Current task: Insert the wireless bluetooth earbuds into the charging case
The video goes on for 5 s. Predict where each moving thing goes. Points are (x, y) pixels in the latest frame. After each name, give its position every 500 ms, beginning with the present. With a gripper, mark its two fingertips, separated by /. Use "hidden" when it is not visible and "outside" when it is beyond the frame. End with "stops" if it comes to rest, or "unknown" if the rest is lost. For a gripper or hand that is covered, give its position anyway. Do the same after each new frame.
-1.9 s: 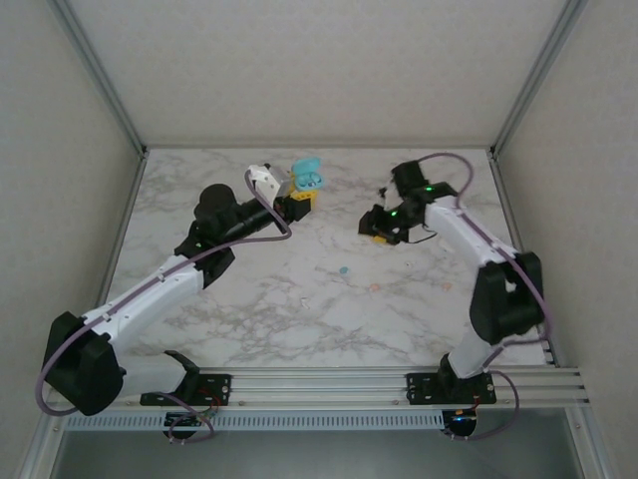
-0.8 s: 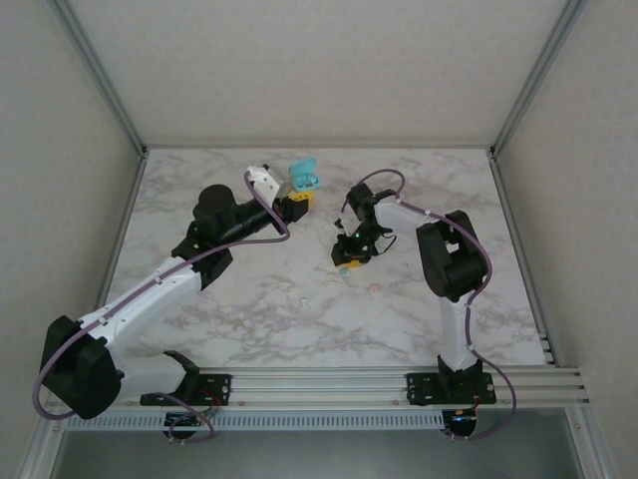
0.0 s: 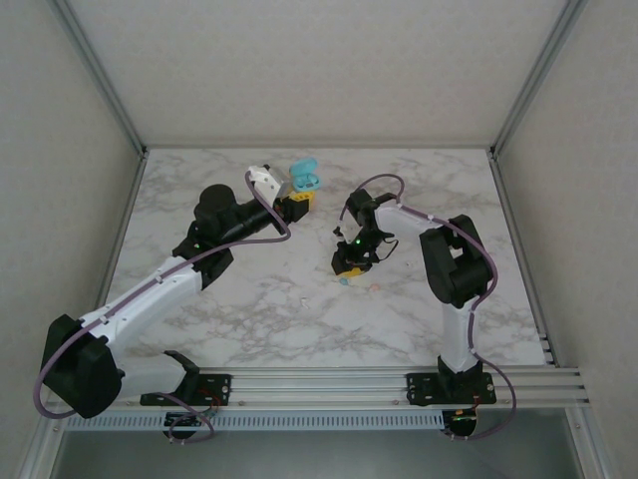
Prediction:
robot's left gripper: (301, 179)/(311, 188) (300, 178)/(310, 188) (289, 175)/(299, 185) stops

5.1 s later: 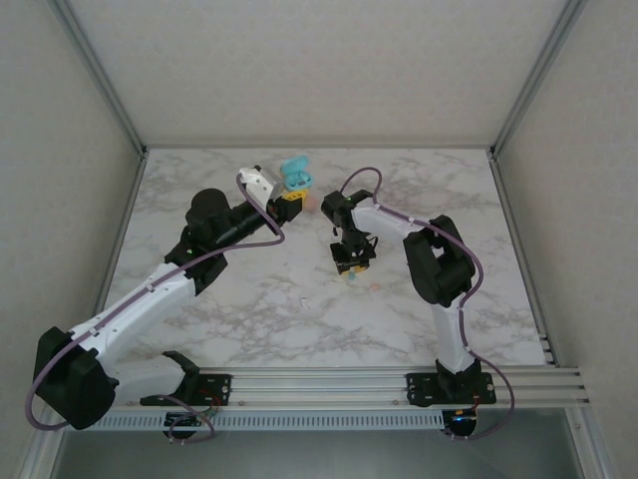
blue charging case: (296, 174) (296, 174) (297, 174) (303, 174) (311, 176) (318, 177) stops
blue earbud: (351, 276) (352, 275) (354, 276) (347, 251) (338, 219) (329, 187) (325, 185) (321, 184) (318, 183) hidden hidden
robot's left gripper: (292, 177)/(302, 186) (293, 177)/(303, 187) (293, 177)/(303, 187) (293, 177)/(303, 187) (306, 180)/(315, 190) (316, 180)/(324, 190) stops
robot's right gripper: (345, 273)/(354, 272) (346, 275)/(355, 273) (348, 276)/(354, 275) (345, 249)/(349, 249) (343, 191)/(344, 193) (327, 181)/(328, 183) (320, 178)/(322, 180) (315, 175)/(318, 177) stops

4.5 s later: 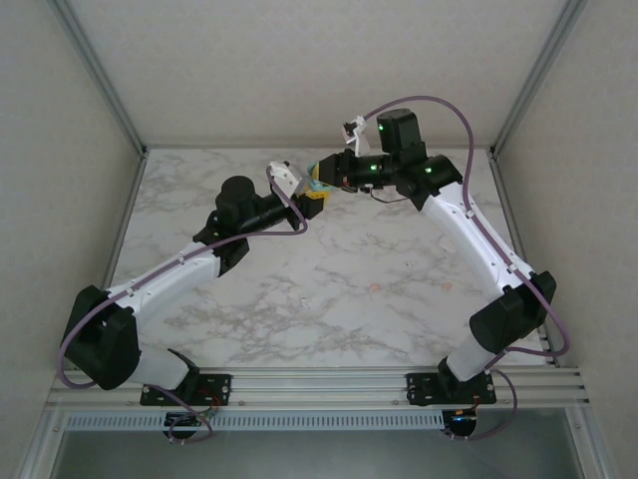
blue charging case: (319, 177) (320, 177) (320, 177) (321, 177) (321, 178) (323, 179) (326, 181) (327, 179) (328, 177) (329, 176) (339, 178)
robot's right gripper: (313, 176)/(316, 177) (312, 175)/(317, 177) (313, 174)/(319, 176) (314, 172)/(322, 174) (315, 171)/(323, 173) (339, 153)/(351, 156) (323, 155)/(336, 161) (332, 174)/(343, 182) (329, 173)/(333, 184) (329, 175)/(331, 181) (341, 172)/(342, 178)

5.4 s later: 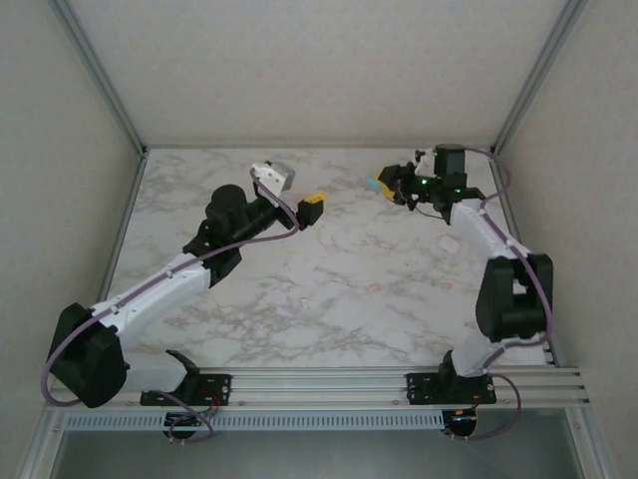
blue charging case: (375, 182) (377, 197) (379, 212) (380, 221) (381, 221) (381, 221) (382, 221) hidden hidden (382, 221) (382, 221)
pink charging case: (306, 203) (306, 203) (306, 203) (306, 203) (306, 203) (306, 203) (306, 203) (306, 203) (309, 206) (318, 204) (328, 191)
robot's left gripper: (290, 167)/(321, 190) (242, 169)/(279, 168) (230, 174)/(266, 167) (231, 174)/(267, 166) (225, 176)/(260, 166) (208, 180)/(244, 168) (206, 182)/(242, 169) (206, 182)/(242, 170) (206, 182)/(242, 170) (238, 171)/(269, 161) (305, 169)/(324, 168)
robot's right gripper: (375, 180)/(378, 186) (371, 210)/(374, 215) (370, 214)/(377, 222) (379, 219)/(394, 230) (342, 190)/(359, 191) (306, 203)/(321, 191) (301, 207)/(314, 192) (300, 210)/(311, 197) (303, 211)/(309, 204) (315, 200)/(321, 189) (327, 200)/(333, 187)

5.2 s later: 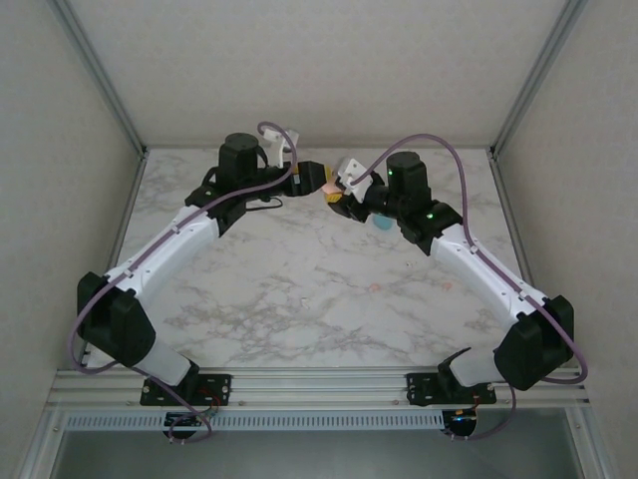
pink charging case: (332, 186) (335, 182) (338, 178) (341, 175) (341, 175) (341, 175) (341, 177) (337, 186) stops
robot's left gripper: (314, 172)/(330, 171) (330, 177)/(333, 177) (332, 171)/(335, 170) (334, 172)/(336, 170) (334, 173)/(337, 171) (330, 174)/(340, 169) (301, 174)/(320, 202) (321, 185)/(328, 206) (327, 182)/(333, 201) stops
robot's right gripper: (326, 195)/(333, 182) (328, 189)/(336, 176) (338, 195)/(350, 174) (336, 188)/(345, 170) (336, 188)/(345, 169) (337, 187)/(343, 173) (342, 192)/(344, 179) (341, 201)/(341, 189) stops

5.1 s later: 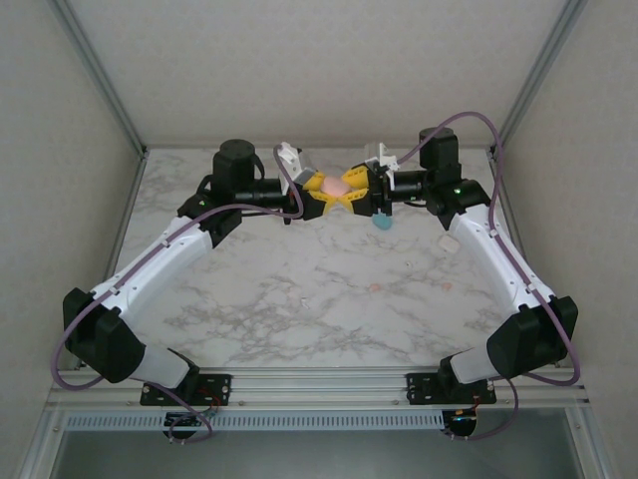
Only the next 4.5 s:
pink charging case: (334, 187) (335, 189) (336, 187) (329, 178) (319, 169) stops
robot's left gripper: (331, 185)/(335, 198) (330, 185)/(334, 197) (332, 191)/(336, 202) (325, 182)/(331, 191) (313, 173)/(320, 182) stops
robot's right gripper: (339, 199)/(340, 185) (341, 197)/(343, 179) (343, 179)/(349, 162) (358, 151)/(373, 145) (400, 210)/(411, 217) (377, 275)/(388, 285) (371, 280)/(382, 291) (369, 279)/(380, 291) (367, 277)/(378, 288) (364, 273)/(375, 284)

